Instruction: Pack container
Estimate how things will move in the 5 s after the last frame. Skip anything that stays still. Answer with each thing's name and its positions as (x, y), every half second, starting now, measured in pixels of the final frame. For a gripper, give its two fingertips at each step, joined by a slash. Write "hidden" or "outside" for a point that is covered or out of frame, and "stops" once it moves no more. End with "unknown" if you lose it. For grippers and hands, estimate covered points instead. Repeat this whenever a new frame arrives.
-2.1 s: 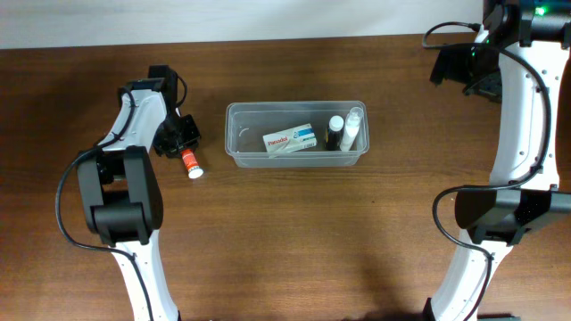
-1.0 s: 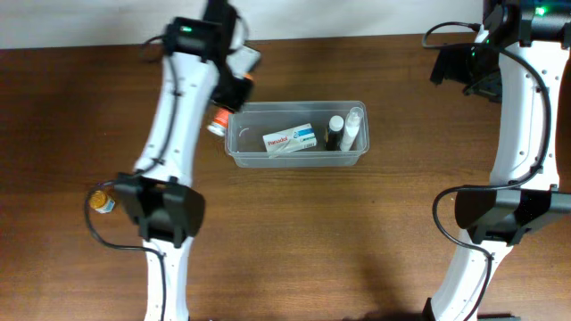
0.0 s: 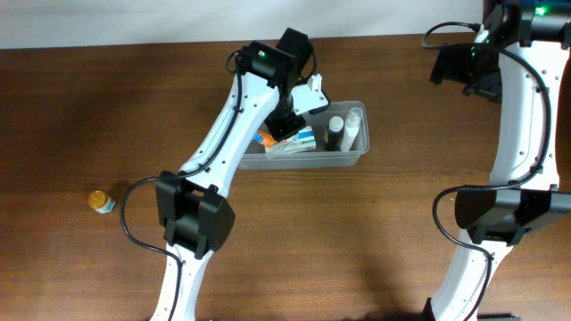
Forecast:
robot's left gripper: (284, 126)/(290, 136) (279, 119)/(288, 130) (245, 110)/(258, 117) (193, 113)/(216, 117) (134, 143)/(165, 139) (73, 193)/(122, 169) (88, 206)/(126, 179) (94, 212)/(130, 186) (87, 214)/(121, 186) (98, 216)/(126, 194) (103, 208)/(118, 195)

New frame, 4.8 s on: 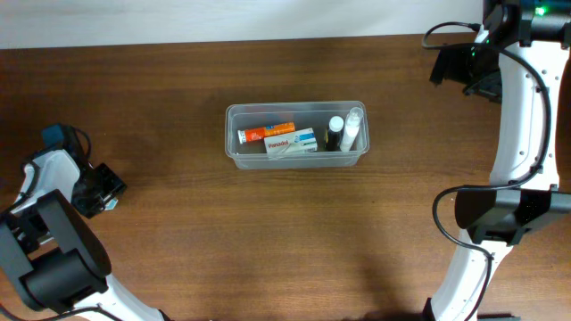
small jar with gold lid: (106, 201) (108, 199) (111, 181) (145, 129) hidden (251, 145) (251, 147) (251, 148) stops
robot's left gripper: (102, 211)/(121, 195) (105, 204)/(116, 195) (107, 199)/(119, 189) (140, 126)/(155, 121) (232, 111)/(247, 116) (248, 136)/(262, 141) (249, 143)/(263, 148) (248, 143)/(263, 149) (246, 142)/(261, 148) (244, 141)/(262, 149) (242, 138)/(263, 146)

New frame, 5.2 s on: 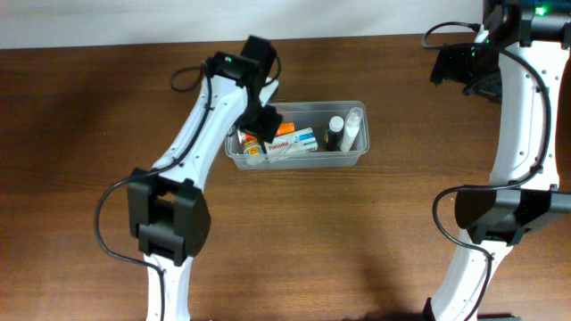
robot's left gripper: (233, 121)/(269, 136) (177, 114)/(218, 129) (156, 115)/(216, 134) (83, 103)/(153, 104) (120, 168)/(175, 168) (141, 200)/(190, 200) (143, 206)/(191, 206) stops
robot's right gripper: (436, 82)/(484, 96) (436, 82)/(484, 96) (436, 82)/(484, 96) (436, 82)/(484, 96) (436, 82)/(484, 96) (436, 82)/(484, 96) (436, 82)/(484, 96) (436, 82)/(484, 96) (436, 82)/(484, 96) (473, 46)/(529, 66) (482, 96)/(542, 114)

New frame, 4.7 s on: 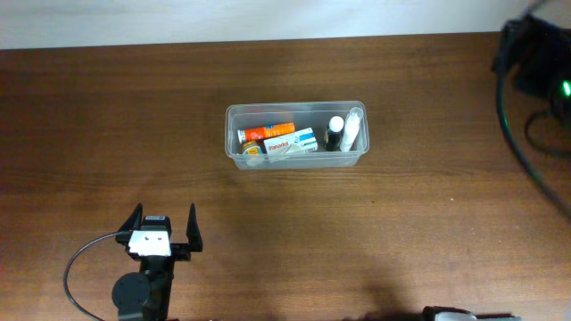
robot's right gripper: (506, 30)/(569, 52) (461, 137)/(516, 150) (420, 181)/(465, 182) (405, 190)/(449, 187) (408, 186)/(452, 184) (403, 193)/(445, 194) stops

